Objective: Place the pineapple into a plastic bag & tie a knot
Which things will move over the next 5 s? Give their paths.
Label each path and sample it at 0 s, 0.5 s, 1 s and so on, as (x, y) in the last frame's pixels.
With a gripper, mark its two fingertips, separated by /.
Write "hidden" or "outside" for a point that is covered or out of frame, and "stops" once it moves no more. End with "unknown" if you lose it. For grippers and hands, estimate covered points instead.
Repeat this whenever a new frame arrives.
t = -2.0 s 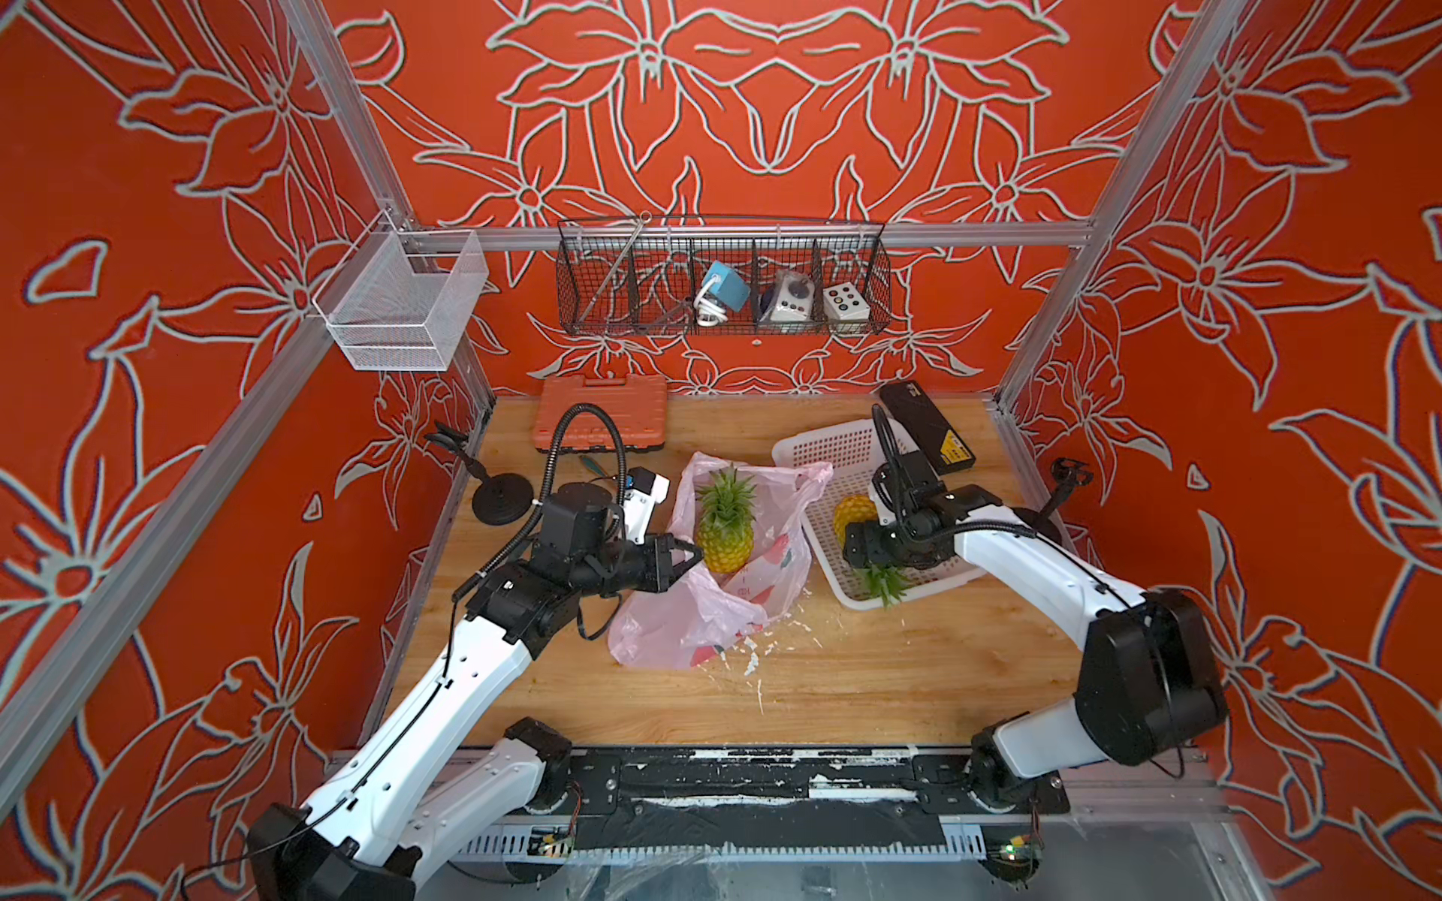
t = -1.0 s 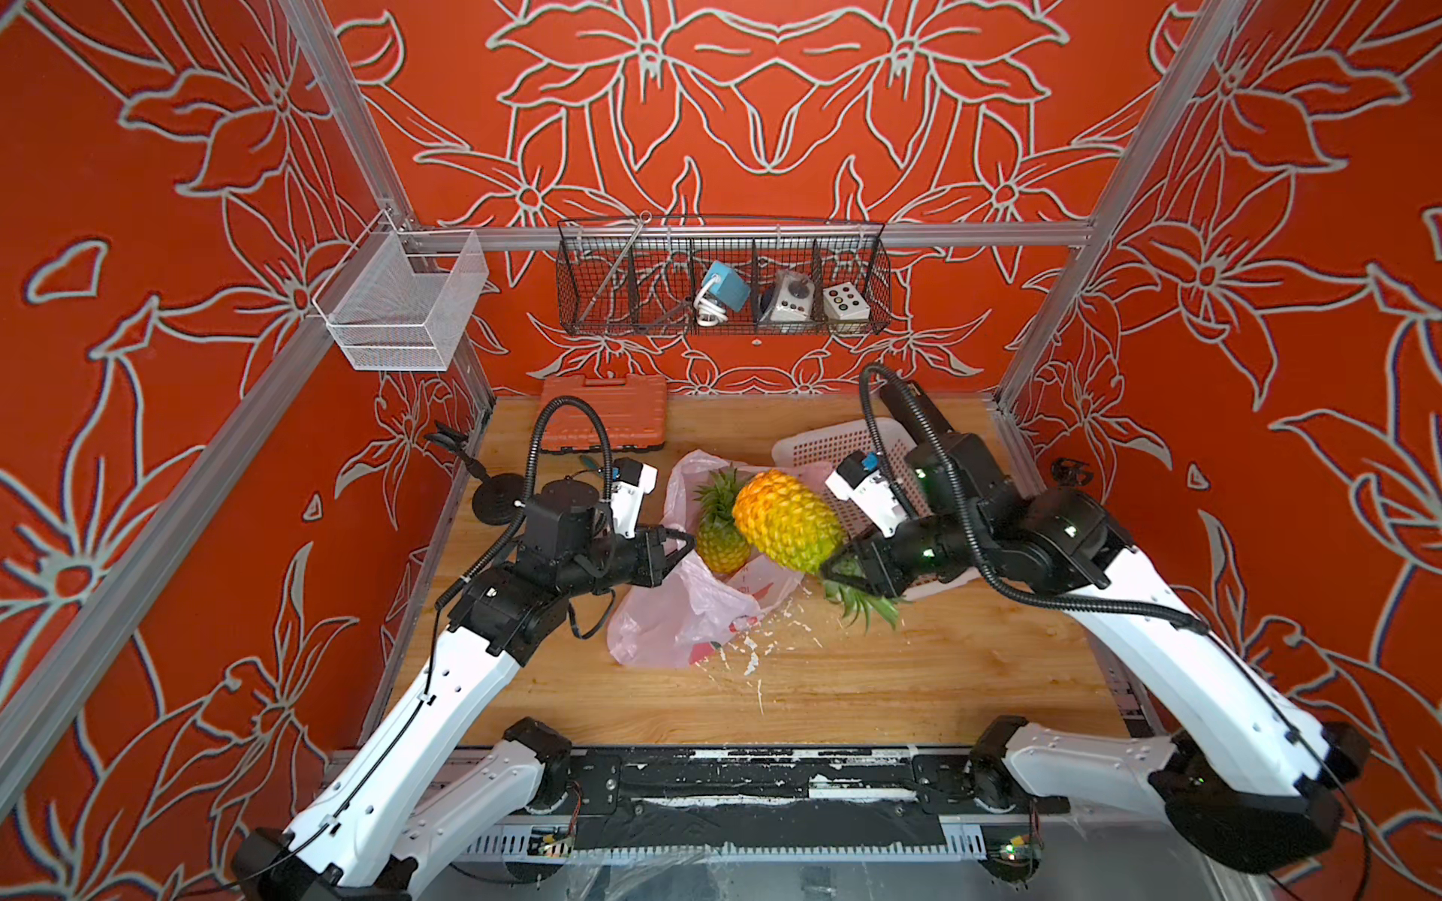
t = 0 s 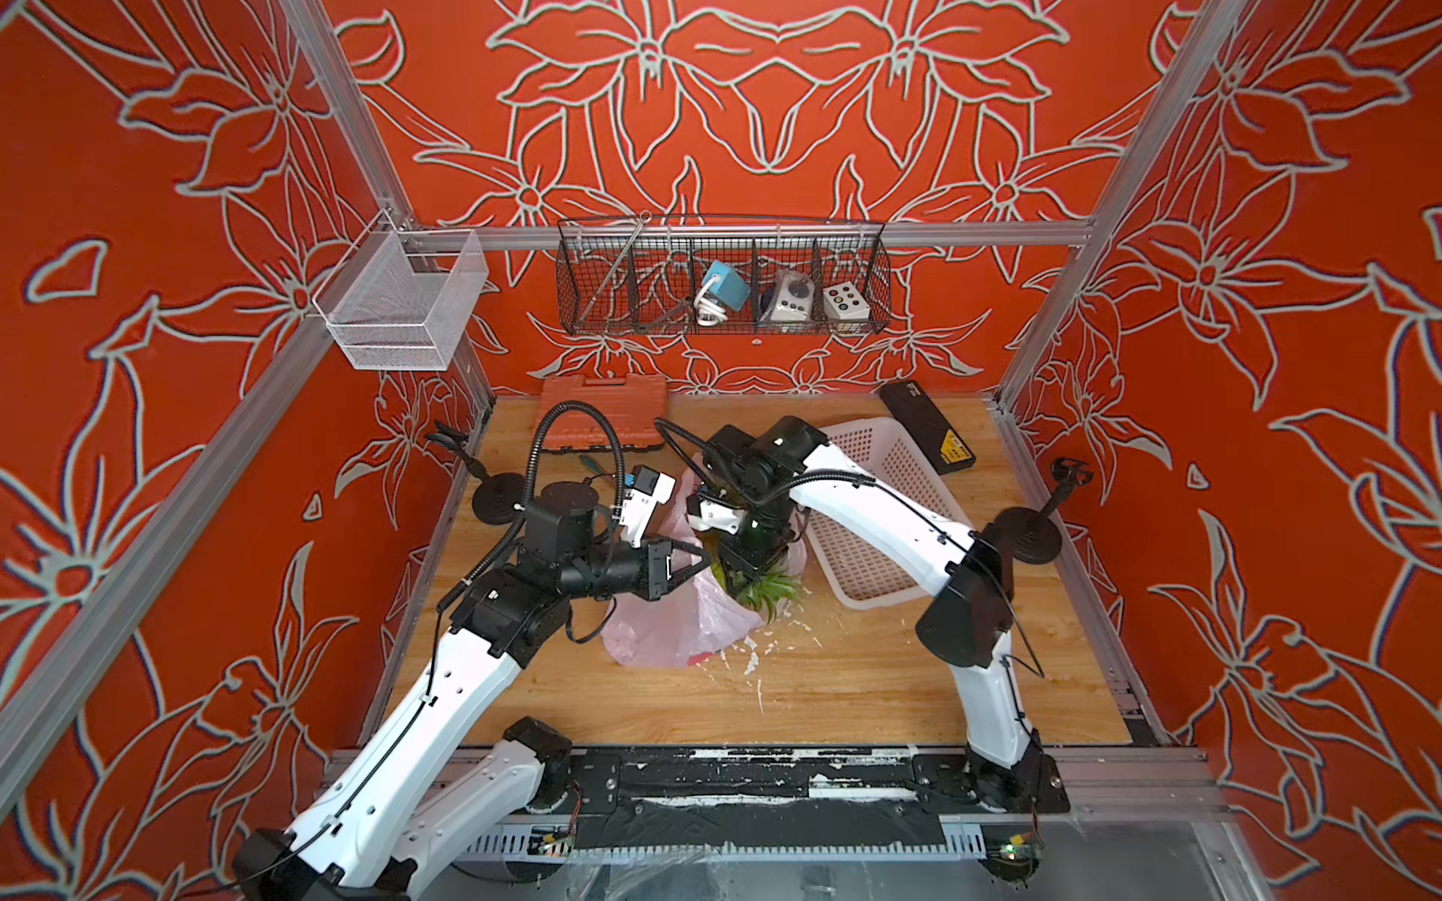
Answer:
yellow pineapple: (741, 568) hidden hidden hidden (717, 552) (733, 556) stops
greenish-yellow pineapple: hidden (725, 523) (727, 521) (728, 520) (757, 538) hidden hidden hidden hidden hidden hidden
pink plastic bag: (701, 570) (705, 568) (707, 569) (707, 570) (735, 536) (743, 546) stops
robot's left gripper: (709, 557)/(710, 558) (706, 556)/(707, 557) (707, 541)/(707, 541) (704, 542)/(704, 542) (641, 457)/(642, 457) (638, 436)/(639, 436) (663, 421)/(663, 421) (667, 417)/(667, 416) (672, 420)/(672, 419) (672, 422)/(674, 417) (629, 411)/(641, 396)
robot's right gripper: (733, 592)/(746, 581) (712, 509)/(748, 491) (807, 504)/(857, 482) (804, 485)/(819, 479) (851, 418)/(852, 418) (848, 442)/(849, 442) (838, 427)/(866, 422) (821, 412)/(857, 393) (680, 457)/(703, 432) (636, 460)/(649, 446) (621, 447)/(627, 441)

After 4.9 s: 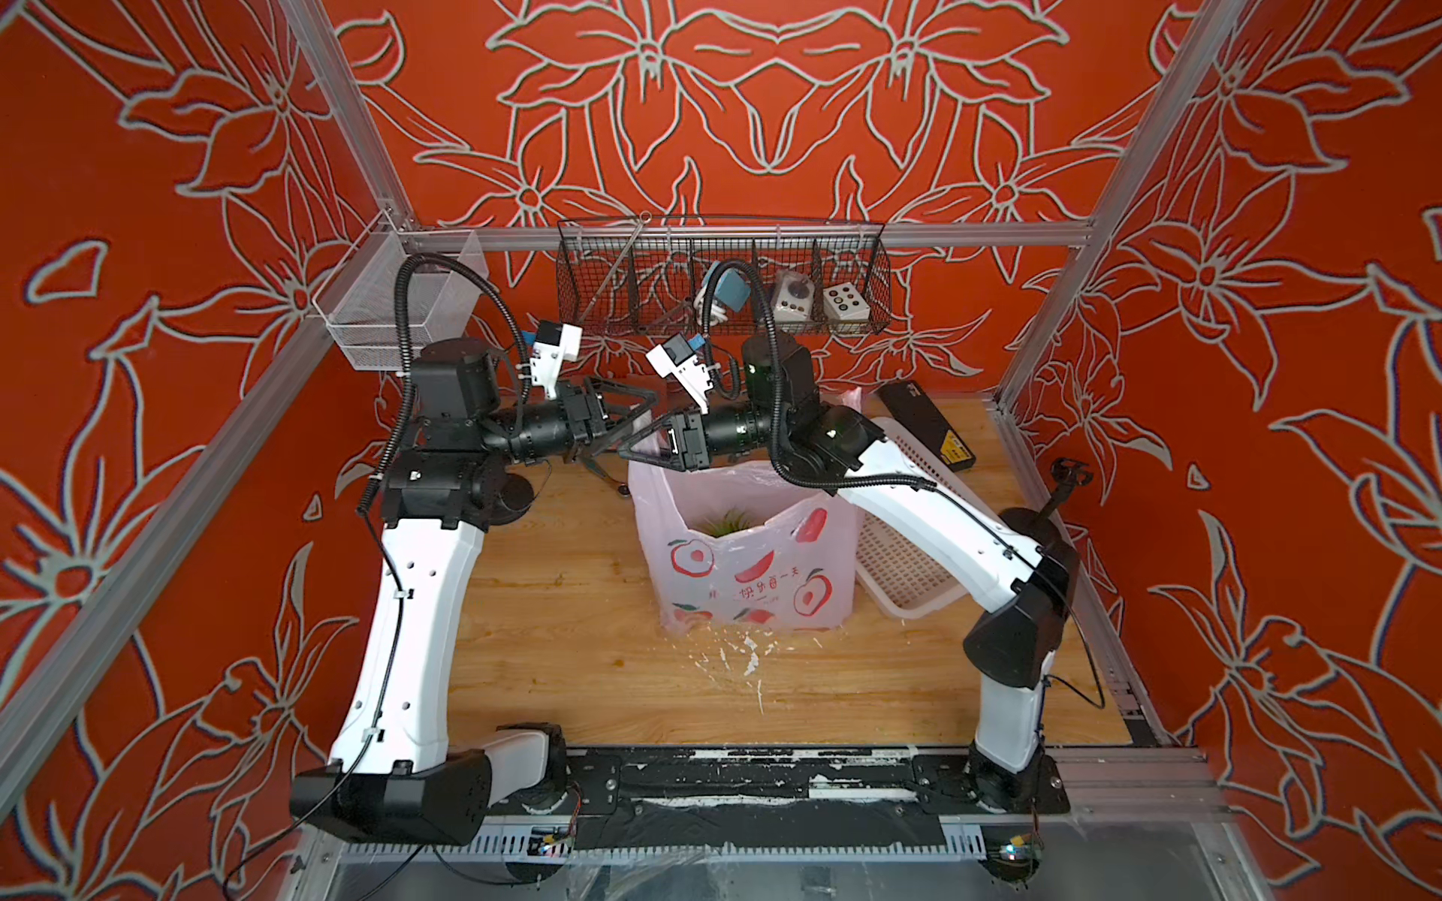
yellow pineapple: (730, 550) hidden (739, 547) (743, 553) (758, 563) (765, 565) (759, 565) hidden hidden hidden hidden
robot's left gripper: (642, 412)/(654, 397) (610, 444)/(626, 427) (624, 488)/(648, 487) (648, 487)/(686, 521) (661, 459)/(699, 497) (708, 463)/(724, 491) (741, 489)/(746, 518) (738, 491)/(742, 497) stops
robot's right gripper: (620, 449)/(625, 444) (624, 438)/(629, 432) (657, 448)/(658, 448) (688, 473)/(689, 473) (708, 493)/(709, 493) (722, 480)/(722, 480) (714, 462)/(715, 461) (708, 443)/(709, 443) (803, 389)/(851, 365) (775, 411)/(822, 390) (768, 408)/(790, 399)

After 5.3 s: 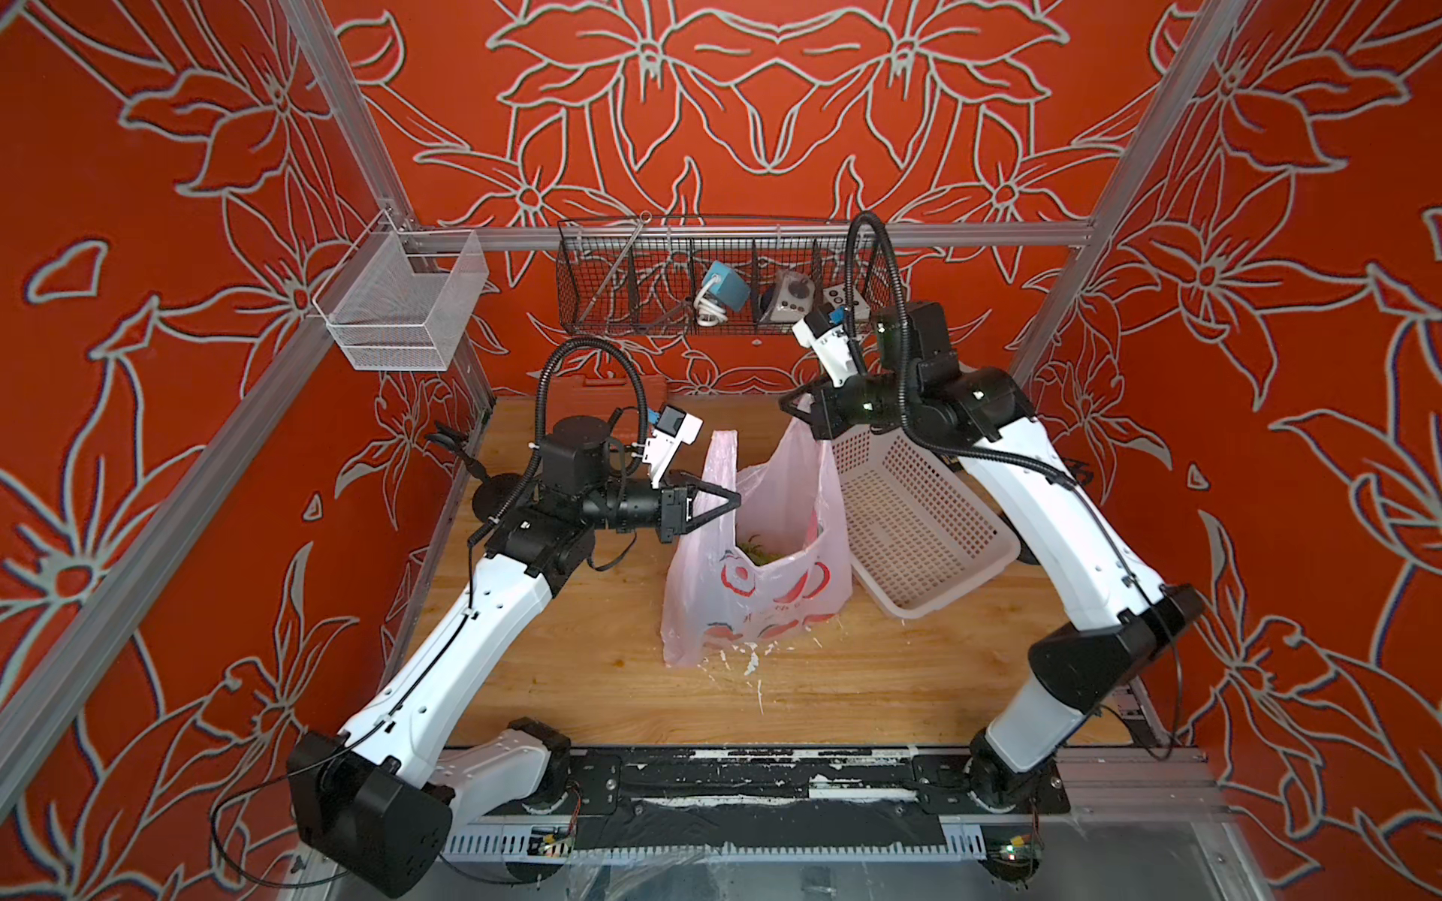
robot's left gripper: (738, 500)/(739, 500) (754, 485)/(755, 486) (762, 502)/(763, 502) (757, 496)/(764, 501) (767, 507)/(769, 509) (761, 502)/(771, 511) (763, 502)/(776, 514) (767, 503)/(779, 517) (765, 494)/(780, 508) stops
robot's right gripper: (780, 405)/(781, 404) (759, 472)/(759, 472) (726, 481)/(727, 481) (732, 481)/(732, 481) (748, 452)/(749, 452) (737, 462)/(737, 462) (732, 465)/(733, 465) (727, 464)/(728, 464) (721, 458)/(721, 458) stops

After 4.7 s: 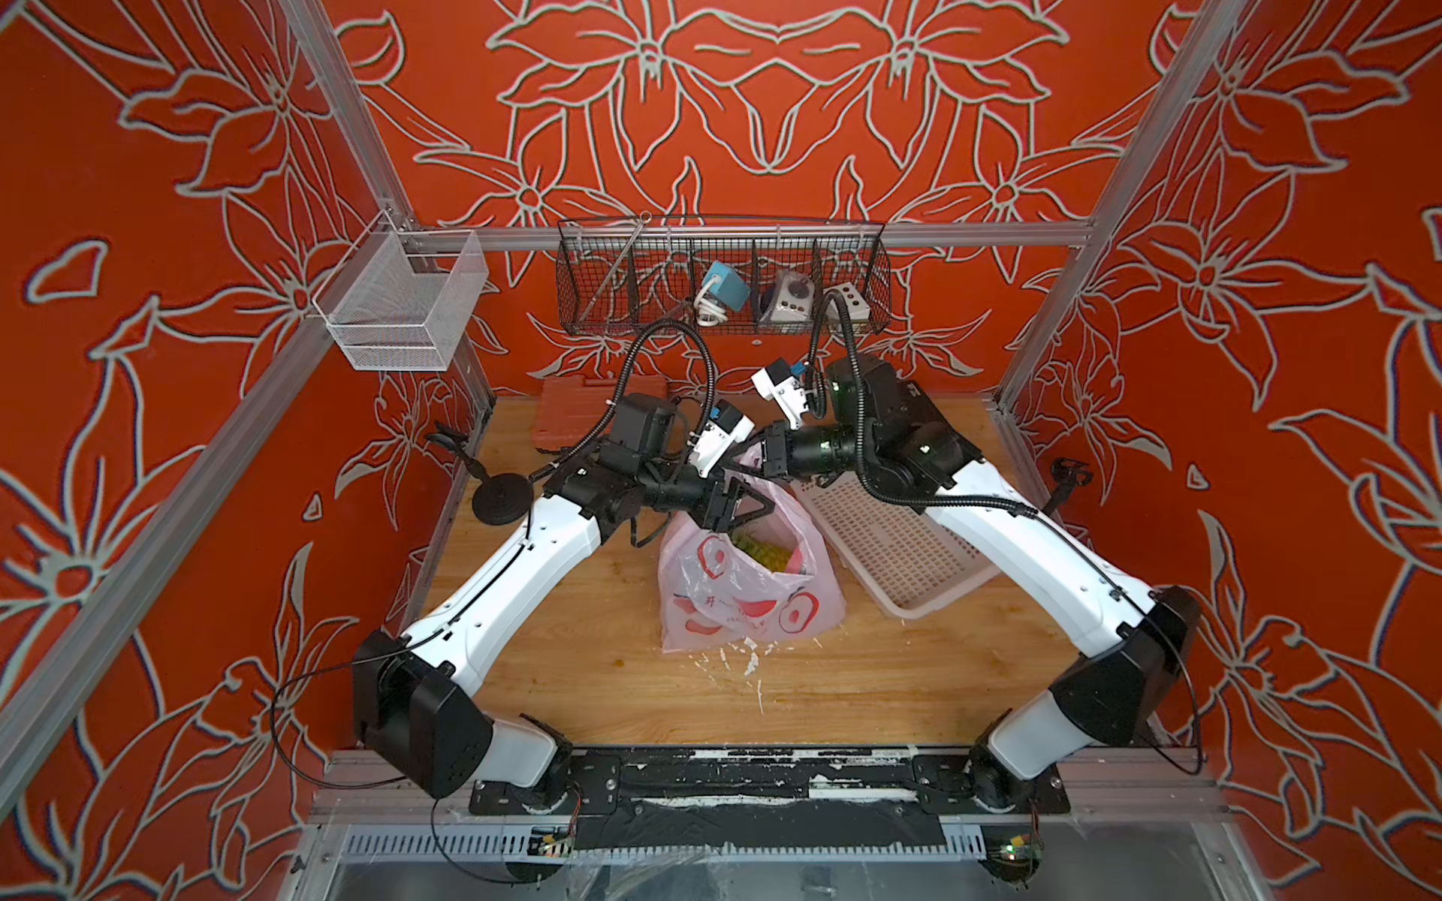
robot's left gripper: (752, 489)/(772, 507) (763, 485)/(782, 506) (772, 491)/(784, 506) (779, 494)/(786, 500) (787, 498)/(787, 499) stops
robot's right gripper: (720, 462)/(720, 462) (716, 453)/(717, 453) (714, 451)/(714, 451) (721, 453)/(722, 453) (727, 456)/(727, 456) (761, 442)/(778, 452) (794, 426)/(809, 438) (753, 453)/(761, 459) (775, 457)/(775, 457) (780, 456)/(780, 456) (798, 472)/(799, 472)

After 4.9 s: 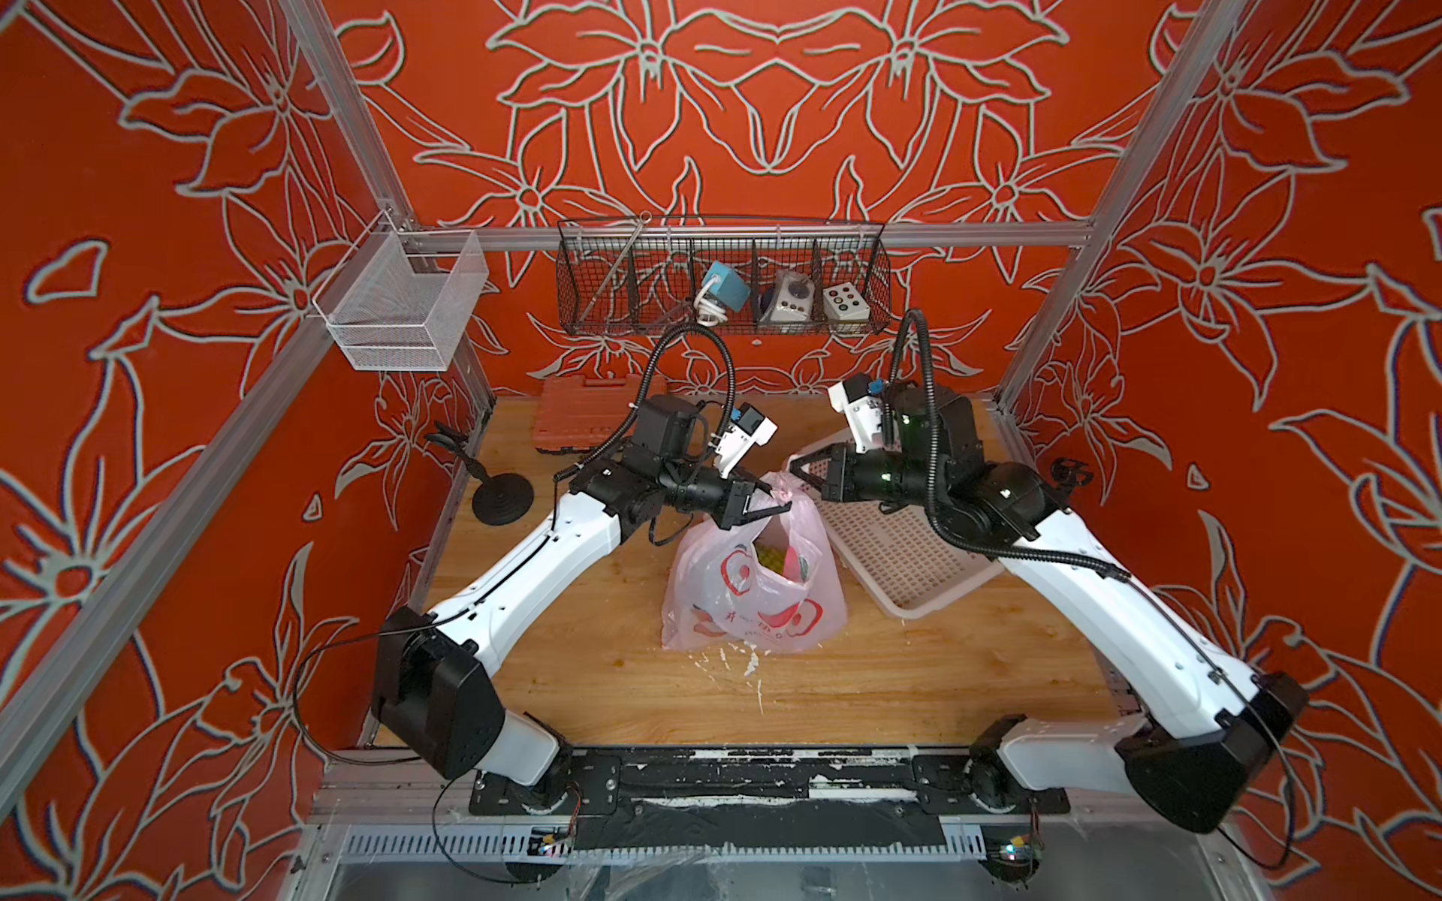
robot's left gripper: (786, 503)/(787, 504) (790, 512)/(790, 512) (761, 526)/(763, 527) (754, 524)/(755, 524) (761, 525)/(761, 526) (765, 523)/(765, 523) (766, 524)/(766, 525) (768, 525)/(769, 525) (769, 525)/(770, 525) (769, 528)/(770, 529) (756, 517)/(756, 517)
robot's right gripper: (795, 464)/(795, 464) (794, 500)/(795, 500) (760, 522)/(761, 522) (761, 483)/(762, 484) (789, 489)/(822, 474) (767, 533)/(786, 483) (748, 536)/(758, 502) (745, 543)/(765, 486) (744, 537)/(766, 479) (760, 494)/(760, 493) (787, 500)/(787, 500)

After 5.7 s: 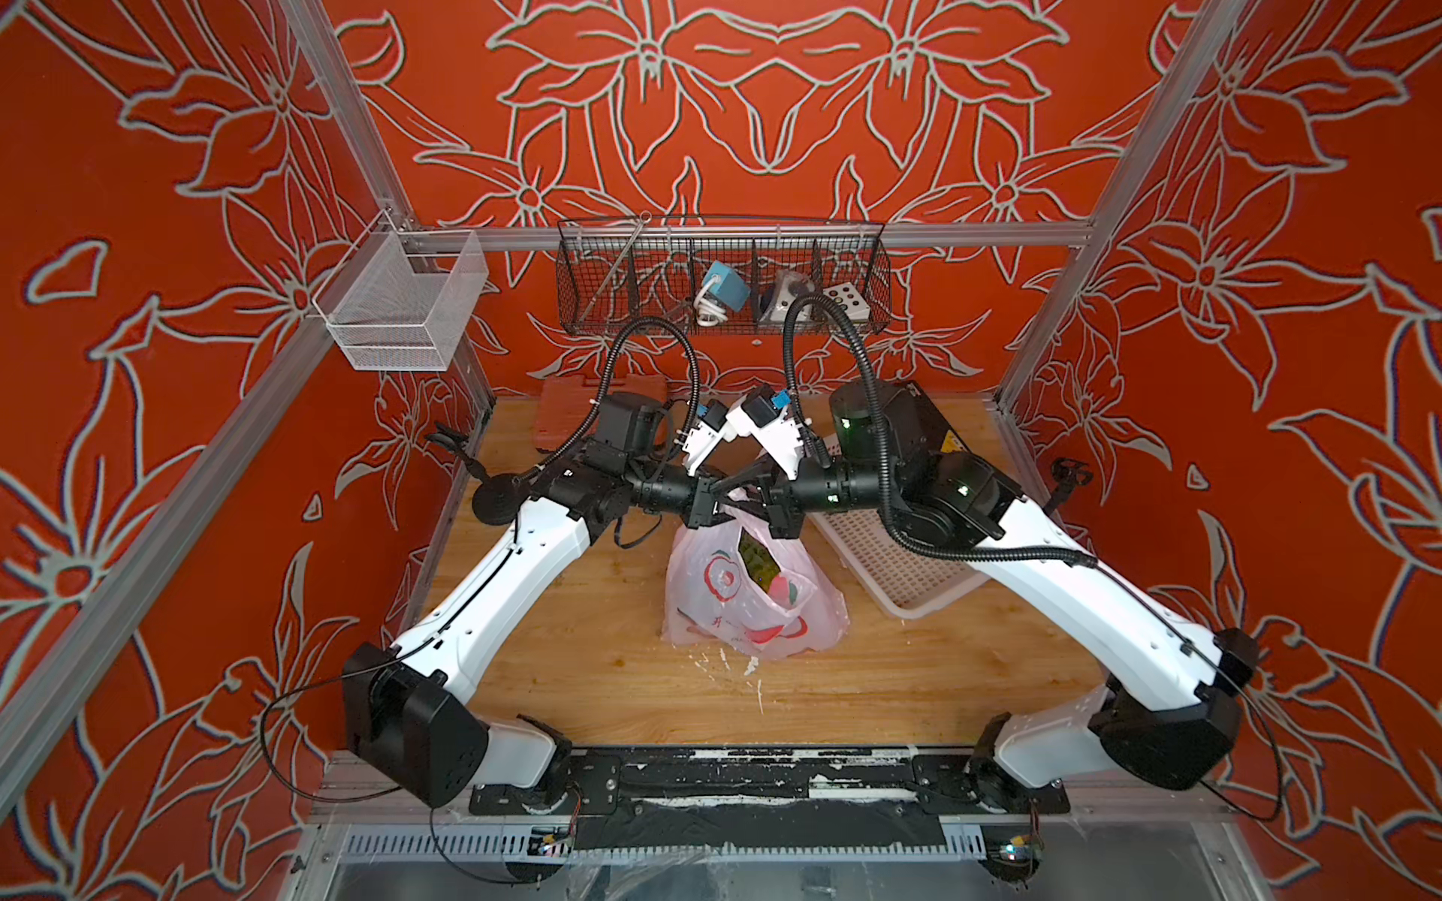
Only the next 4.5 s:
robot's right gripper: (714, 490)/(715, 489) (738, 469)/(738, 468) (735, 471)/(735, 471) (737, 472)/(737, 472) (720, 472)/(721, 472) (724, 468)/(740, 460) (782, 482)/(804, 474) (772, 485)/(777, 484) (776, 477)/(776, 477) (777, 460)/(778, 460)

